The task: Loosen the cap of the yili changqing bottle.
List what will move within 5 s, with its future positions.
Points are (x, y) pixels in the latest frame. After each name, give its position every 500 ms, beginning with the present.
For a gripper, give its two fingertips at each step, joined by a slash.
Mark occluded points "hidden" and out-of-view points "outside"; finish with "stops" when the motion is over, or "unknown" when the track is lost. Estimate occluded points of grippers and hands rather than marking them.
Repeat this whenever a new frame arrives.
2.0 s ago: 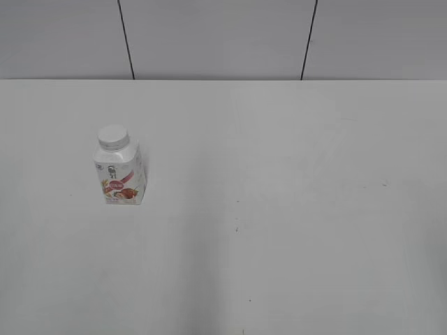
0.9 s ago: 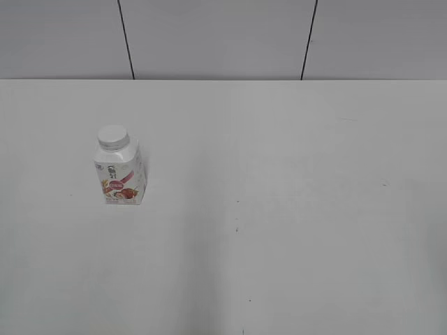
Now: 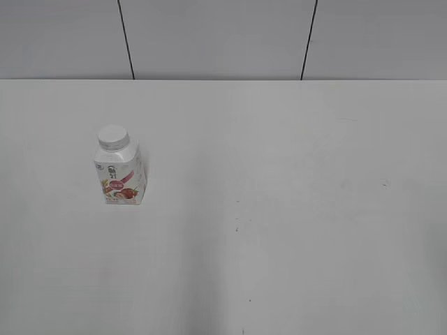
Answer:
robot's left gripper: outside outside outside outside (9, 84)/(26, 92) (29, 153)/(38, 162) (33, 146)/(39, 156) (46, 157)/(50, 166) (54, 157)/(61, 181) (96, 158)/(98, 182) (122, 167)/(121, 191)

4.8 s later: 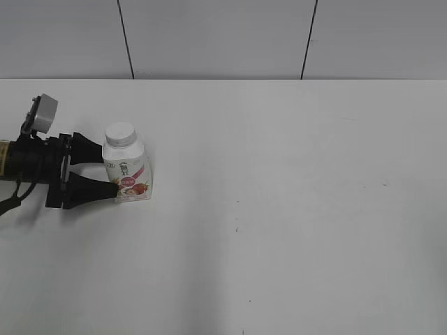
white yogurt bottle: (128, 164) (128, 164) (128, 164) (128, 164) (131, 154) (184, 147) (218, 139) (226, 143) (227, 159) (227, 168) (227, 170)
robot's left gripper: (116, 164)/(116, 188) (129, 171)/(128, 194) (139, 171)/(139, 194) (139, 172)/(139, 189) (141, 166)/(143, 179) (192, 159)/(193, 176) (235, 153)/(236, 172) (235, 150)/(237, 168) (234, 163)/(237, 181) (235, 177)/(237, 194) (235, 181)/(237, 198)

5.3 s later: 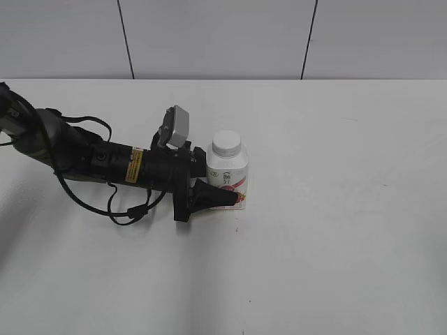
white yogurt bottle: (227, 171) (227, 173) (227, 174) (227, 174) (231, 175) (238, 176) stops
robot's left gripper: (235, 181)/(237, 199) (235, 183)/(236, 202) (235, 185)/(236, 203) (235, 185)/(236, 204) (239, 187)/(240, 206) (245, 188)/(247, 208) stops
robot's right gripper: outside outside outside outside (342, 125)/(386, 133) (265, 124)/(305, 130) (234, 137)/(273, 142) (221, 147)/(259, 151) (220, 139)/(257, 144) (224, 153)/(258, 156) (228, 155)/(256, 157)

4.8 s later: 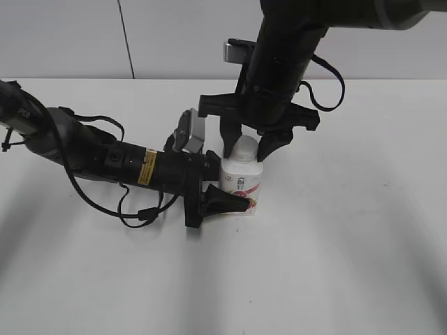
robot's right gripper: (227, 155)/(256, 157) (228, 156)/(256, 156) (231, 161)/(253, 151) (236, 165)/(247, 147) (242, 167)/(241, 145) (238, 169)/(230, 147) (237, 170)/(230, 148) (237, 171)/(230, 149) (226, 179)/(220, 150) (230, 169)/(228, 140) (232, 158)/(243, 133)

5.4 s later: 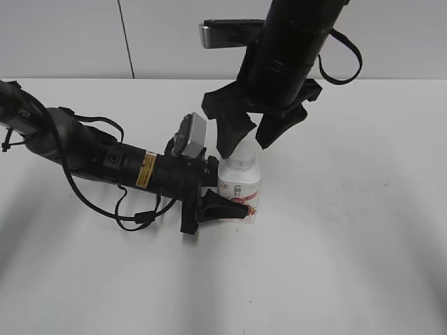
robot's right gripper: (224, 153)/(257, 145) (221, 138)/(259, 139) (219, 146)/(256, 148) (217, 144)/(254, 145) (222, 148)/(259, 149) (223, 155)/(257, 155) (227, 159)/(255, 159) (230, 163)/(251, 153) (239, 168)/(242, 148) stops

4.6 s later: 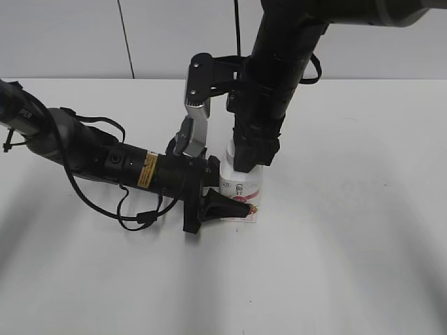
robot's right gripper: (242, 168)/(239, 146) (241, 168)/(239, 147) (240, 172)/(237, 143) (240, 165)/(240, 136) (241, 144)/(259, 120) (235, 142)/(271, 136) (226, 130)/(265, 133) (223, 140)/(262, 143) (221, 138)/(259, 142) (221, 138)/(259, 141) (218, 148)/(256, 152)

